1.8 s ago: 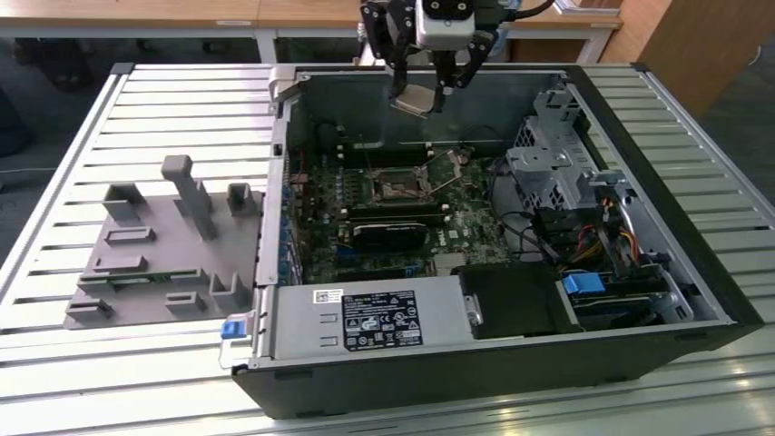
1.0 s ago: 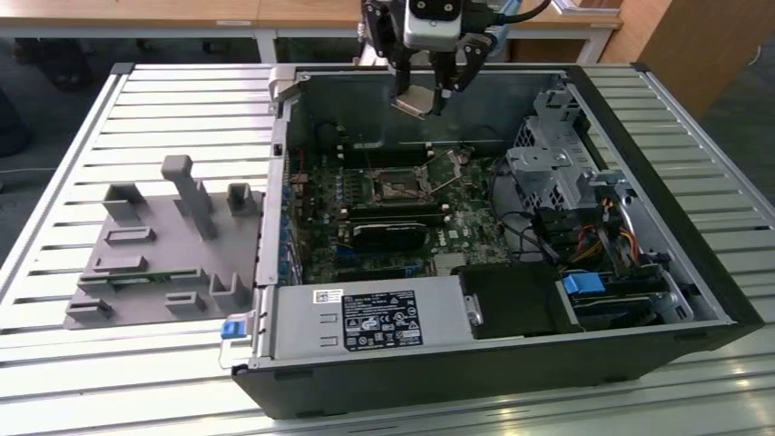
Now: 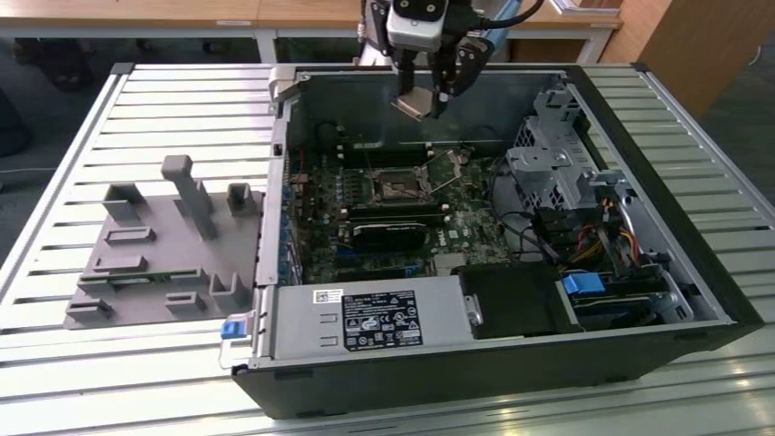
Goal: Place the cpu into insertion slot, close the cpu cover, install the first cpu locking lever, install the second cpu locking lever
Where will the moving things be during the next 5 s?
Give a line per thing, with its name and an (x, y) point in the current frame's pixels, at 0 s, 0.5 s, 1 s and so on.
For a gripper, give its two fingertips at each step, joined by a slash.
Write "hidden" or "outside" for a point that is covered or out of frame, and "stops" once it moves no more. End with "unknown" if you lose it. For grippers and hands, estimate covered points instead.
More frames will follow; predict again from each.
gripper: (438, 143)/(409, 125) (438, 144)/(410, 125) (438, 146)/(412, 126) (437, 147)/(413, 126) (437, 148)/(415, 126) (436, 150)/(416, 126) (435, 151)/(418, 127) (434, 153)/(419, 128) (433, 154)/(421, 129) stops

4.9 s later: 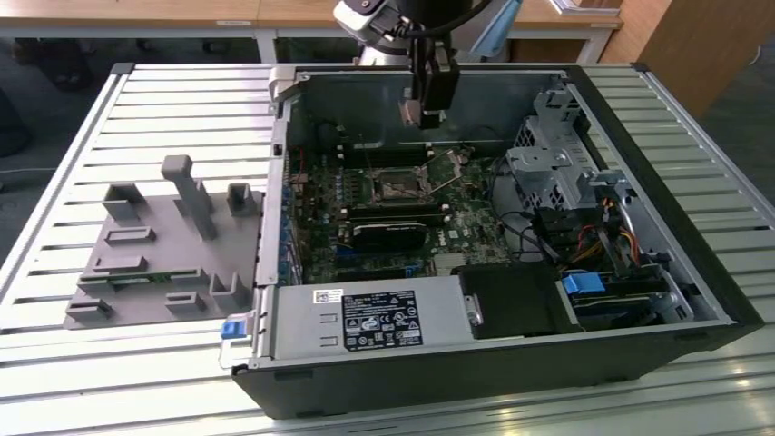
square silver CPU: (419, 111) (418, 117) (417, 123) (417, 128) (416, 131) (415, 134) (415, 137) (414, 139) (414, 141) stops
gripper: (431, 157)/(423, 131) (430, 162)/(422, 136) (429, 167)/(421, 142) (428, 172)/(420, 146) (428, 175)/(420, 150) (428, 177)/(420, 152) (427, 179)/(420, 153) (427, 181)/(419, 156) (427, 183)/(419, 157) (426, 186)/(419, 161) (426, 188)/(418, 164)

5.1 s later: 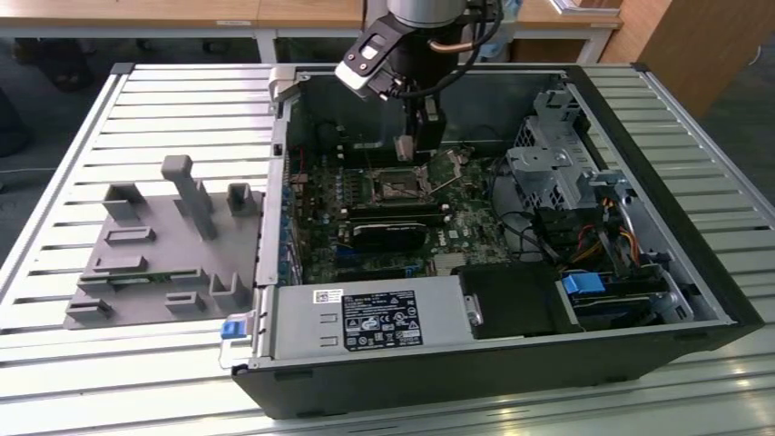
square silver CPU: (413, 148) (412, 149) (411, 152) (411, 155) (409, 157) (407, 160) (406, 161) (403, 162) (402, 164) stops
gripper: (425, 189)/(418, 164) (425, 191)/(417, 166) (424, 193)/(416, 168) (423, 195)/(416, 171) (422, 198)/(414, 173) (420, 199)/(413, 175) (417, 201)/(410, 177) (415, 202)/(409, 178) (414, 202)/(407, 179) stops

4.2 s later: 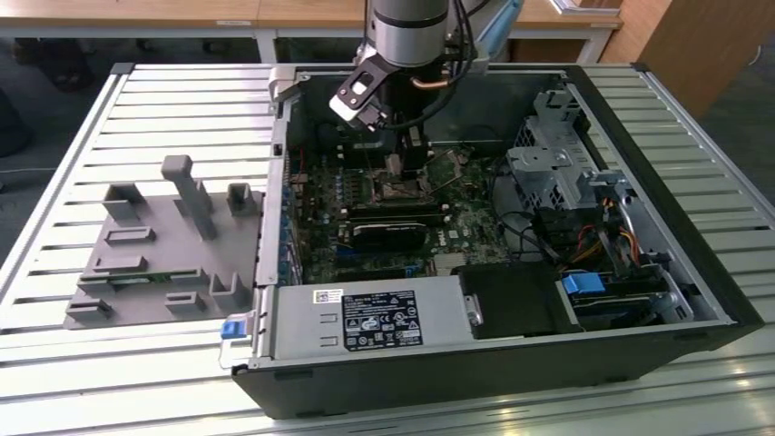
square silver CPU: (402, 165) (401, 167) (399, 169) (399, 171) (398, 173) (398, 174) (397, 176) stops
gripper: (413, 203)/(407, 180) (411, 205)/(405, 182) (409, 207)/(403, 184) (409, 209)/(403, 186) (409, 210)/(403, 187) (409, 211)/(403, 189) (408, 213)/(403, 191) stops

